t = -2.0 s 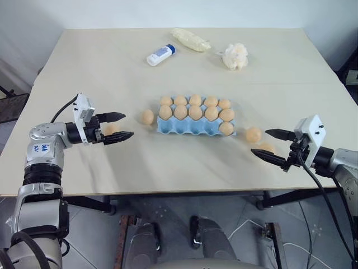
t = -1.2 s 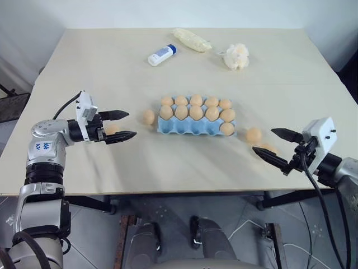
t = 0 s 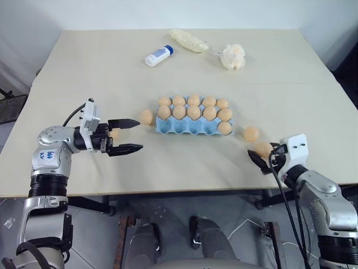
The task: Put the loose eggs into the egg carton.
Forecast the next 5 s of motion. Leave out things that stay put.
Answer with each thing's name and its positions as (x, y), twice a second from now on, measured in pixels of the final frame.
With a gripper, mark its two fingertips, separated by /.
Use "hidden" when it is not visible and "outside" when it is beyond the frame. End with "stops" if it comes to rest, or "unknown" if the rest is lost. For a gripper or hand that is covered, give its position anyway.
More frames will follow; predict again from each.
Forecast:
brown egg: (263, 150) (266, 148) (222, 114) (207, 120) (209, 127) (209, 126) (209, 126) (208, 126) (208, 126) (208, 126) hidden
brown egg: (251, 134) (251, 134) hidden hidden hidden (249, 134) (250, 132) (250, 128) (251, 124) (219, 107) (196, 128)
left gripper: (140, 123)/(143, 146) (137, 122)/(141, 145) (135, 118)/(141, 141) (130, 124)/(137, 146) (134, 123)/(140, 145) (137, 117)/(144, 138) (138, 117)/(144, 138) (137, 118)/(144, 139) (136, 119)/(143, 140) (131, 120)/(140, 141) (128, 121)/(137, 142)
right gripper: (270, 143)/(248, 150) (272, 142)/(253, 146) (228, 107)/(211, 114) (210, 113)/(196, 122) (223, 106)/(204, 122) (274, 138)/(255, 153) (283, 143)/(264, 156) (271, 132)/(253, 141) (259, 121)/(242, 127) (226, 101)/(208, 110) (197, 107)/(181, 120)

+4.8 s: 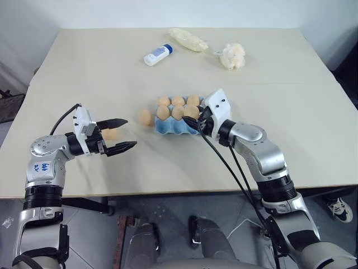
brown egg: (191, 113) (202, 150) (253, 170) (286, 152) (315, 140) hidden hidden hidden hidden hidden hidden
left gripper: (128, 121)/(137, 142) (127, 120)/(136, 141) (122, 116)/(133, 137) (130, 122)/(140, 142) (134, 123)/(144, 142) (134, 122)/(145, 141) (131, 124)/(143, 142) (129, 124)/(143, 142) (133, 126)/(146, 143) (137, 128)/(151, 144) (140, 124)/(153, 139)
right gripper: (197, 106)/(182, 117) (196, 107)/(180, 125) (228, 129)/(214, 149) (276, 134)/(254, 147) (315, 128)/(290, 133) (335, 122)/(313, 120) (340, 130)/(321, 131) (343, 134)/(325, 138) (348, 124)/(328, 126) (353, 114)/(333, 115) (356, 112)/(343, 113)

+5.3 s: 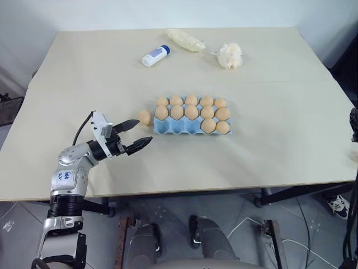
brown egg: hidden hidden hidden hidden (357, 157) (357, 157) (357, 156) hidden hidden (336, 105) (252, 99)
brown egg: hidden hidden (111, 133) (110, 133) (109, 133) (109, 133) (106, 134) (105, 134) (105, 134) hidden (103, 135)
left gripper: (140, 120)/(153, 137) (146, 124)/(159, 141) (149, 130)/(162, 146) (148, 134)/(163, 149) (148, 136)/(162, 151) (147, 135)/(162, 150) (147, 134)/(162, 149) (146, 134)/(161, 149) (144, 134)/(159, 148) (144, 129)/(159, 145) (144, 123)/(158, 141)
right gripper: (357, 109)/(354, 109) outside outside outside outside outside outside outside outside (340, 99)/(330, 98) (259, 92)/(242, 96)

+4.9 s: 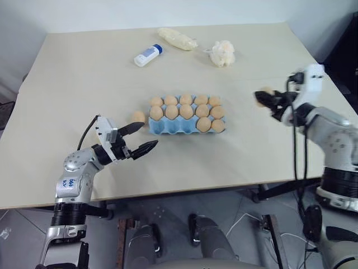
brown egg: (204, 124) (204, 125) hidden hidden (205, 126) (206, 126) (206, 126) (206, 126) (208, 126) stops
brown egg: (265, 97) (201, 106) (182, 114) (185, 123) (188, 126) (190, 127) (190, 127) (190, 127) (191, 127) stops
brown egg: (103, 135) hidden hidden hidden (104, 135) (105, 135) (106, 135) (106, 134) (114, 135) (116, 129) (125, 108)
brown egg: (138, 119) (138, 119) (138, 119) (138, 119) (140, 119) (141, 118) (142, 118) (142, 118) (143, 118) (145, 118) (147, 117)
blue egg carton: (187, 116) (187, 116) (186, 116) (186, 117) (188, 117) (189, 117) (190, 117) (190, 117) (191, 117) stops
left gripper: (144, 123)/(158, 141) (142, 122)/(155, 142) (138, 124)/(150, 144) (136, 123)/(148, 142) (122, 120)/(138, 137) (96, 126)/(116, 141) (74, 132)/(98, 143) (100, 123)/(120, 134) (109, 126)/(127, 134) (113, 125)/(126, 130) (121, 104)/(137, 111)
right gripper: (272, 91)/(255, 93) (206, 99)/(191, 108) (185, 107)/(173, 117) (182, 109)/(169, 126) (196, 111)/(186, 134) (216, 131)/(215, 157) (223, 131)/(224, 158) (214, 126)/(210, 152) (218, 125)/(213, 150) (220, 126)/(214, 151) (227, 124)/(219, 149)

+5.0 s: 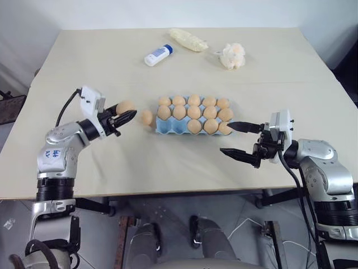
brown egg: (125, 108) (175, 109) (181, 118) (185, 117) (178, 123) stops
brown egg: (147, 117) hidden hidden hidden hidden (146, 117) (147, 117) (147, 117) (146, 117) (145, 115) (145, 110)
left gripper: (121, 104)/(137, 111) (171, 103)/(185, 114) (177, 112)/(190, 123) (183, 107)/(194, 122) (175, 101)/(185, 118) (141, 95)/(155, 110) (116, 116)/(133, 127) (115, 115)/(132, 126) (138, 105)/(153, 116) (141, 109)/(154, 119) (141, 105)/(153, 113)
right gripper: (227, 124)/(219, 149) (232, 129)/(222, 152) (234, 132)/(222, 154) (236, 132)/(223, 154) (237, 131)/(224, 153) (239, 129)/(227, 153) (237, 127)/(227, 151) (235, 124)/(226, 147) (232, 126)/(222, 148) stops

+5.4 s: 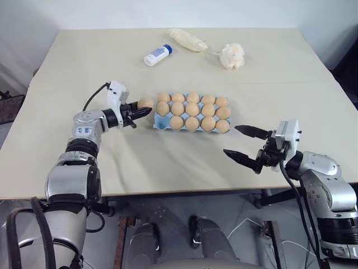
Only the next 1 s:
brown egg: (145, 105) (153, 113) (161, 119)
left gripper: (142, 103)/(152, 109) (149, 110)/(160, 118) (156, 108)/(166, 122)

